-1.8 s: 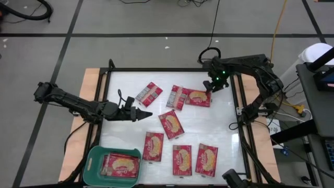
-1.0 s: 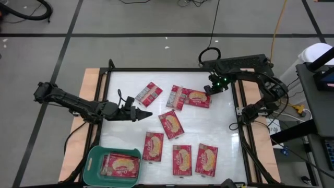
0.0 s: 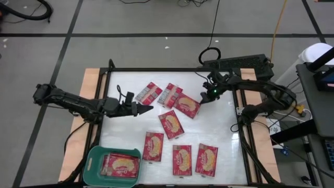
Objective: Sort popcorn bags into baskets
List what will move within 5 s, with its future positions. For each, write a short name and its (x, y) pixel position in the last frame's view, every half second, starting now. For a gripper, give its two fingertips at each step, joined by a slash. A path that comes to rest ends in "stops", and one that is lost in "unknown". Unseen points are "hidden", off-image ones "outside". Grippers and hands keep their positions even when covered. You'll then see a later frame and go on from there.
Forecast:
red popcorn bag: (186, 105) (186, 106) (186, 106) (186, 107) (185, 108) (184, 111) (182, 116) stops
robot's left gripper: (153, 107)/(154, 107) (155, 101)/(155, 102) (155, 101)/(155, 101) (155, 102)/(155, 103) (154, 103)/(155, 103) (154, 103)/(155, 103) (154, 102)/(155, 102) (157, 106)/(158, 107) (170, 112)/(171, 114) (172, 112)/(174, 114) (172, 114)/(174, 116)
robot's right gripper: (200, 103)/(200, 103) (199, 103)/(199, 103) (195, 105)/(199, 105) (190, 105)/(194, 101) (191, 106)/(194, 101) (192, 109)/(192, 109) (189, 116)/(189, 116) (189, 117)/(189, 117) (190, 129)/(194, 129) (190, 128)/(195, 129) (189, 122)/(193, 124)

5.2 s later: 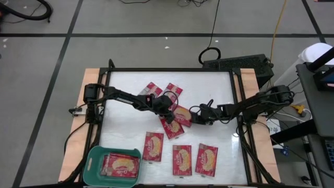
red popcorn bag: (181, 115) (175, 115) (173, 115) (172, 119) (171, 122) (170, 123) (167, 122) (160, 121) (154, 123) (152, 123) (158, 118)
robot's left gripper: (172, 114)/(174, 116) (172, 112)/(174, 114) (164, 99)/(166, 102) (167, 99)/(170, 105) (170, 115)/(171, 120) (171, 122)/(171, 122) (167, 118)/(167, 119) (156, 117)/(156, 117) (151, 120)/(151, 120) (150, 120)/(150, 121) (151, 112)/(151, 115)
robot's right gripper: (189, 120)/(192, 121) (188, 117)/(188, 117) (185, 117)/(185, 117) (182, 120)/(182, 120) (181, 120)/(181, 120) (182, 120)/(182, 120) (185, 119)/(186, 118) (179, 113)/(181, 111) (162, 116)/(164, 112) (158, 123)/(158, 122) (161, 117)/(161, 117)

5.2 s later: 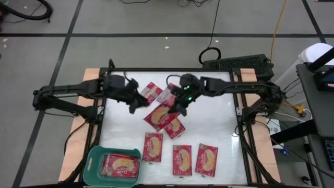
red popcorn bag: (162, 115) (173, 98) (179, 97) (178, 92) (174, 91) (169, 96) (166, 103) (165, 103) (163, 97) (161, 91) (151, 108)
robot's left gripper: (148, 101)/(150, 105) (146, 91)/(148, 93) (156, 90)/(158, 91) (155, 92)/(156, 93) (156, 92)/(157, 93) (157, 91)/(157, 92) (151, 94)/(151, 95) (151, 96)/(151, 98) (144, 87)/(144, 89) (149, 89)/(150, 91) (148, 95)/(148, 95)
robot's right gripper: (168, 112)/(168, 112) (181, 96)/(180, 95) (187, 95)/(187, 94) (187, 89)/(187, 89) (184, 93)/(184, 93) (177, 96)/(177, 96) (175, 105)/(175, 105) (169, 111)/(169, 111) (169, 98)/(169, 98) stops

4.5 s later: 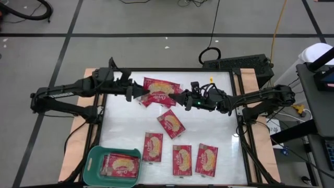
red popcorn bag: (161, 91) (151, 108) (140, 124) (130, 141) (126, 149) (123, 158) (121, 161) stops
robot's left gripper: (149, 89)/(150, 91) (148, 95)/(148, 95) (132, 116)/(132, 116) (120, 139)/(120, 139) (111, 156)/(111, 156) (111, 160)/(112, 160) (111, 162)/(112, 162) (104, 165)/(106, 166) (102, 158)/(101, 159) (113, 133)/(112, 135) (120, 117)/(120, 119)
robot's right gripper: (169, 95)/(169, 95) (168, 97)/(168, 96) (167, 100)/(168, 98) (168, 100)/(169, 98) (168, 100)/(169, 98) (168, 100)/(169, 98) (168, 100)/(169, 98) (168, 101)/(168, 99) (168, 101)/(168, 99) (169, 93)/(171, 93) (176, 78)/(180, 78)

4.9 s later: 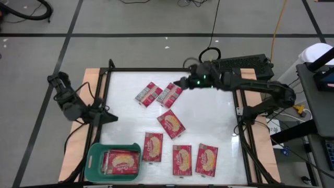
red popcorn bag: (170, 96) (170, 96) (170, 96) (169, 96) (169, 98) (168, 99) (167, 102) (166, 104) (168, 103) (165, 110) (158, 110)
robot's left gripper: (119, 119)/(119, 120) (127, 114)/(128, 115) (139, 111)/(140, 111) (142, 108)/(144, 108) (142, 108)/(145, 108) (143, 108)/(145, 109) (143, 108)/(145, 109) (141, 104)/(143, 105) (140, 92)/(144, 93) (151, 97)/(155, 102) (152, 103)/(153, 111)
robot's right gripper: (174, 83)/(177, 82) (179, 73)/(182, 73) (177, 81)/(181, 80) (173, 89)/(176, 85) (171, 91)/(175, 86) (170, 96)/(173, 92) (169, 98)/(169, 98) (169, 96)/(169, 96) (171, 94)/(171, 94) (168, 104)/(168, 104) (163, 106)/(163, 106)

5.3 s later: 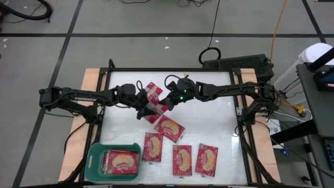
red popcorn bag: (154, 110) (152, 104) (153, 94) (154, 85) (149, 83) (145, 85) (145, 86) (146, 83) (154, 65) (171, 41) (185, 32)
robot's left gripper: (156, 108)/(156, 114) (154, 106)/(154, 106) (152, 84)/(153, 85) (152, 77)/(153, 78) (149, 80)/(149, 81) (148, 83)/(148, 84) (147, 83)/(147, 84) (146, 83)/(147, 85) (135, 73)/(142, 80) (140, 70)/(144, 72) (144, 55)/(145, 56)
robot's right gripper: (158, 104)/(158, 104) (160, 94)/(160, 94) (175, 76)/(177, 77) (170, 81)/(172, 84) (160, 75)/(161, 83) (152, 80)/(153, 87) (150, 84)/(151, 87) (152, 81)/(152, 81) (156, 68)/(156, 68) (179, 43)/(179, 43) (193, 41)/(193, 41)

